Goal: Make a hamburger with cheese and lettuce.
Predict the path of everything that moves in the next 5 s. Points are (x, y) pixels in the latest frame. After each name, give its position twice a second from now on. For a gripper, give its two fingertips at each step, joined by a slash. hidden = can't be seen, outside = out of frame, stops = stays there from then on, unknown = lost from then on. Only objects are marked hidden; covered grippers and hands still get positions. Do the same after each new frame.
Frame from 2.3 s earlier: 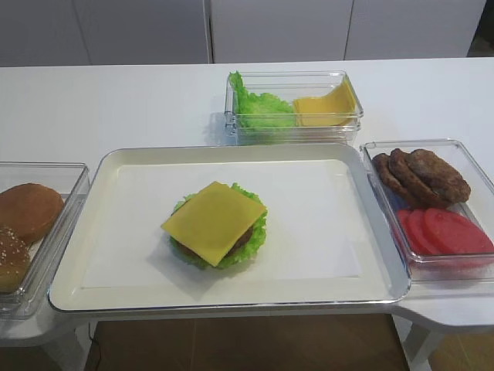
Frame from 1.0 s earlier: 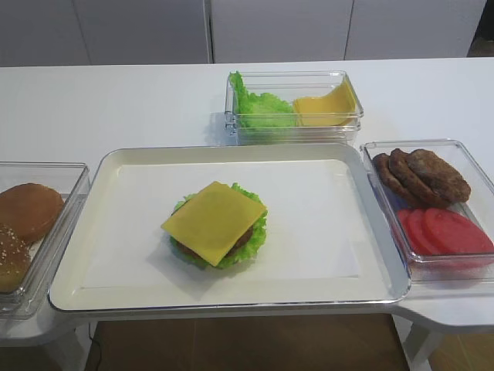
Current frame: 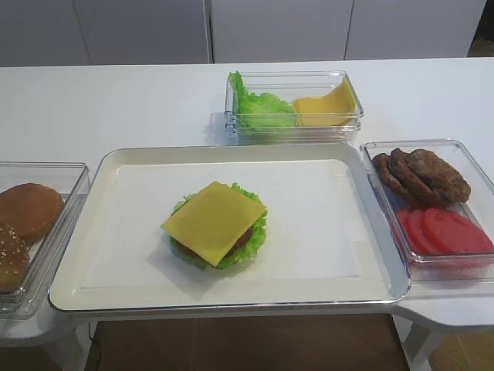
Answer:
sesame top bun: (0, 257) (0, 255) (0, 242) (0, 224) (0, 198) (2, 192) (17, 167) (74, 127) (151, 123) (186, 156) (196, 171)
robot's left gripper: outside outside outside outside outside outside outside (48, 108)/(55, 98) (133, 115)/(138, 105) (163, 149)/(168, 140) (172, 163)/(177, 154)

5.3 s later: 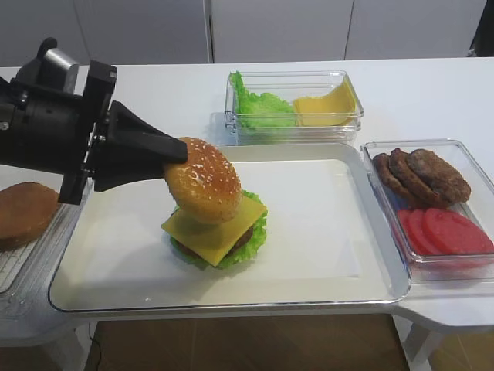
sesame top bun: (202, 180) (208, 194) (211, 195) (213, 189) (215, 190) (219, 186) (222, 184) (218, 193) (218, 191) (220, 188) (223, 187)
robot's left gripper: (179, 170)/(183, 161) (185, 183)/(189, 174) (189, 182)/(193, 174) (191, 178)/(195, 170) (191, 181)/(195, 173) (194, 180)/(197, 172) (199, 171)/(202, 163) (195, 183)/(199, 175) (196, 179)/(200, 171) (199, 174)/(202, 165) (200, 182)/(204, 174)

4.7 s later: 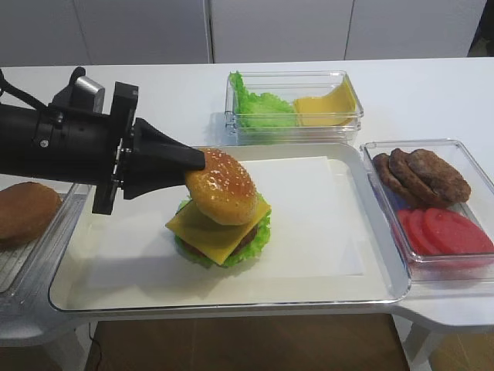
sesame top bun: (221, 186) (224, 188) (227, 189) (226, 191) (225, 193) (225, 195) (224, 196) (224, 198) (225, 203) stops
robot's left gripper: (197, 177)/(200, 169) (206, 181)/(209, 173) (204, 180)/(208, 172) (203, 183)/(207, 175) (203, 183)/(207, 176) (200, 190)/(205, 180) (198, 189)/(204, 179) (193, 193)/(201, 181) (188, 203)/(198, 190) (186, 205)/(199, 189) (184, 206)/(200, 187)

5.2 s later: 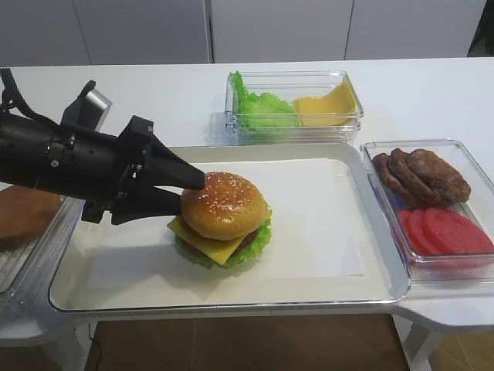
robot's left gripper: (183, 208)/(201, 185) (180, 211)/(204, 182) (178, 209)/(203, 180) (169, 194)/(195, 168) (138, 171)/(169, 154) (63, 183)/(104, 179) outside/(3, 191) outside outside outside outside

